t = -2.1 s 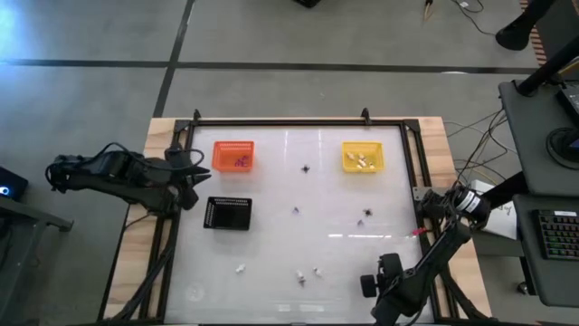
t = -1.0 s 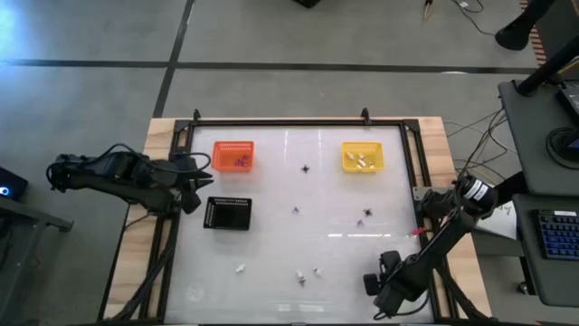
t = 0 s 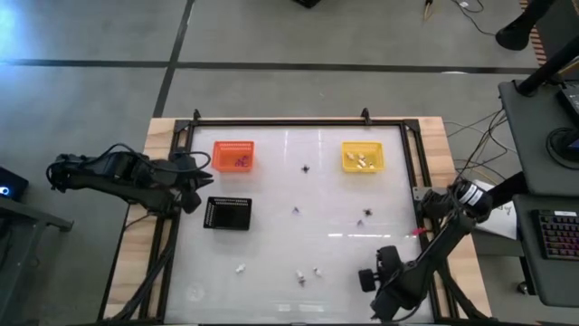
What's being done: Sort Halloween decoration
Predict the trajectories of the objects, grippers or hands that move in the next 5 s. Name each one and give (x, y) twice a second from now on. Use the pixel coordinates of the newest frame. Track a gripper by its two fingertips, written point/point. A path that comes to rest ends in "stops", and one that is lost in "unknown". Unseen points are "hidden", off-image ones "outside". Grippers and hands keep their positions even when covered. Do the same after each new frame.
robot's left gripper: (212, 177)/(213, 180) (212, 176)/(213, 179) (211, 168)/(212, 171) (210, 162)/(211, 165) (211, 163)/(213, 166) (214, 165)/(216, 167) (216, 163)/(218, 166) (214, 167)/(216, 169) (217, 173)/(219, 177) stops
robot's right gripper: (386, 271)/(386, 271) (368, 230)/(368, 230) (371, 196)/(371, 196) (367, 174)/(368, 174) (372, 156)/(372, 155) (371, 149)/(373, 149) (368, 152)/(374, 150) (359, 158)/(365, 156) (333, 163)/(338, 161) (304, 184)/(309, 183) (291, 199)/(296, 197)

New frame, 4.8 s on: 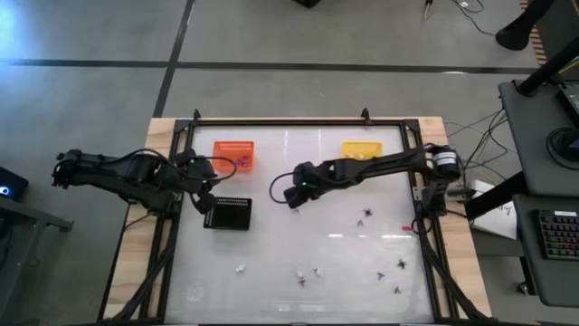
purple toy bat: (296, 211) hidden hidden hidden hidden hidden hidden hidden hidden hidden (227, 163)
robot's right gripper: (296, 196)/(300, 194) (294, 205)/(298, 203) (295, 210)/(300, 208) (296, 210)/(299, 209) (296, 209)/(296, 209) (274, 192)/(275, 192) (255, 163)/(255, 163) (243, 154)/(243, 154) (244, 152)/(244, 151) (250, 153)/(254, 150) (283, 163)/(286, 159)

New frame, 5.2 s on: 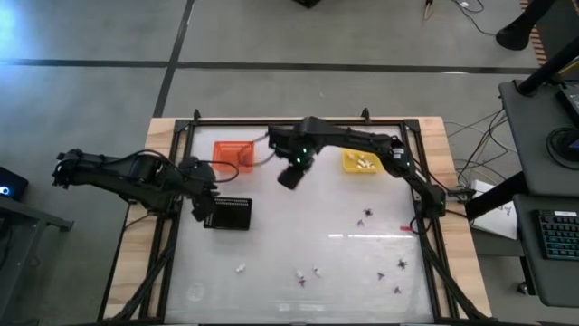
robot's right gripper: (296, 177)/(299, 173) (306, 217)/(308, 212) (313, 247)/(316, 240) (316, 271)/(319, 265) (318, 279)/(321, 273) (320, 274)/(320, 274) (330, 231)/(330, 231) (348, 187)/(349, 187) (366, 166)/(366, 166) (364, 159)/(364, 158) (362, 156)/(365, 153)

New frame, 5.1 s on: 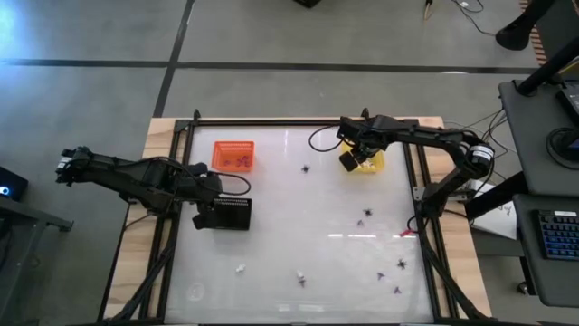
robot's right gripper: (360, 155)/(364, 152) (355, 146)/(359, 143) (356, 169)/(360, 166) (365, 195)/(370, 192) (378, 222)/(384, 221) (392, 245)/(398, 245) (393, 257)/(399, 257) (394, 259)/(400, 259) (397, 262)/(406, 262) (399, 264)/(408, 263) (402, 263)/(410, 262)

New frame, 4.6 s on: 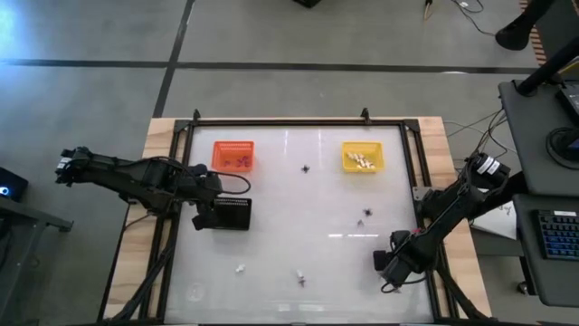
robot's left gripper: (218, 199)/(218, 203) (218, 199)/(218, 203) (216, 199)/(216, 203) (215, 199)/(216, 203) (216, 195)/(217, 200) (214, 194)/(215, 199) (212, 184)/(214, 188) (210, 181)/(213, 185) (205, 180)/(207, 184) stops
robot's right gripper: (400, 263)/(409, 263) (402, 263)/(409, 263) (404, 266)/(405, 266) (395, 265)/(395, 265) (356, 240)/(356, 240) (321, 207)/(321, 207) (295, 180)/(295, 180) (282, 178)/(282, 178) (255, 190)/(255, 190) (235, 208)/(235, 208) (234, 210)/(235, 209)

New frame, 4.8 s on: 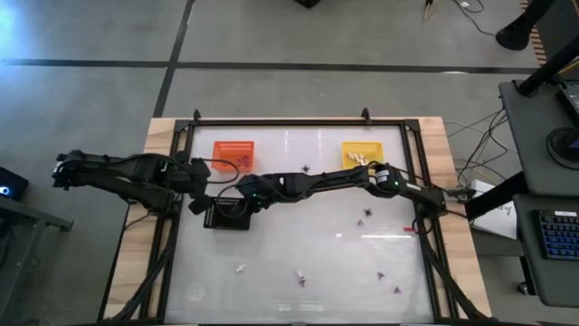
purple toy bat: (302, 282) (302, 282) (302, 282) (302, 282) hidden hidden (280, 263) hidden hidden hidden hidden
robot's right gripper: (234, 209)/(234, 209) (234, 212)/(238, 208) (266, 231)/(271, 225) (287, 265)/(293, 259) (297, 278)/(304, 273) (301, 289)/(307, 284) (293, 285)/(299, 280) (276, 257)/(281, 252) (278, 260)/(284, 255) (277, 265)/(282, 259) (282, 262)/(284, 260)

